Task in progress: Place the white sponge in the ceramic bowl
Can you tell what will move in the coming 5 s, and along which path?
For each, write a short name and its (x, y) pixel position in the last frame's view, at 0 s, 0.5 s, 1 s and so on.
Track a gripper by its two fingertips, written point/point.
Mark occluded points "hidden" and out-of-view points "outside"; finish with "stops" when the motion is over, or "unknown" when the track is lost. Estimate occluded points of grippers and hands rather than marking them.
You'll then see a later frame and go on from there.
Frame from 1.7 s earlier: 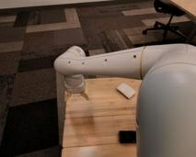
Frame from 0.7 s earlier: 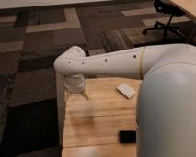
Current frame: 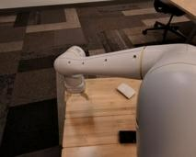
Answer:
robot's right gripper: (68, 103)/(87, 101) (68, 103)/(87, 101) (68, 103)/(87, 101) (68, 103)/(87, 101) (68, 103)/(87, 101) (72, 100)/(91, 97) (83, 95)/(101, 90) (95, 91)/(111, 82) (95, 91)/(111, 82) (96, 91)/(111, 82) (102, 89)/(117, 79)

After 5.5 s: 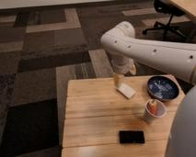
white sponge: (126, 91) (126, 91) (126, 91) (126, 91) (126, 91) (126, 91) (126, 91) (126, 91) (126, 91) (126, 91) (129, 84)
robot's right gripper: (117, 88)/(130, 76) (121, 87)/(133, 74) (121, 87)/(133, 74) (115, 90)/(126, 77) (115, 90)/(124, 78) (118, 90)/(126, 78) (119, 91)/(128, 81) (116, 94)/(125, 84) (117, 96)/(126, 86) (120, 92)/(124, 88) (125, 84)/(125, 83)

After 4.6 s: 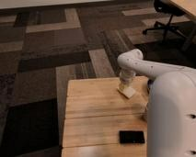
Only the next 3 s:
white sponge: (126, 91) (130, 83) (141, 76) (156, 78) (166, 79) stops
robot's right gripper: (122, 91)/(123, 89) (126, 83)/(126, 82) (137, 75)/(137, 74) (151, 76)/(152, 75) (161, 80)/(162, 78) (161, 79)/(162, 78) (156, 84)/(165, 74)

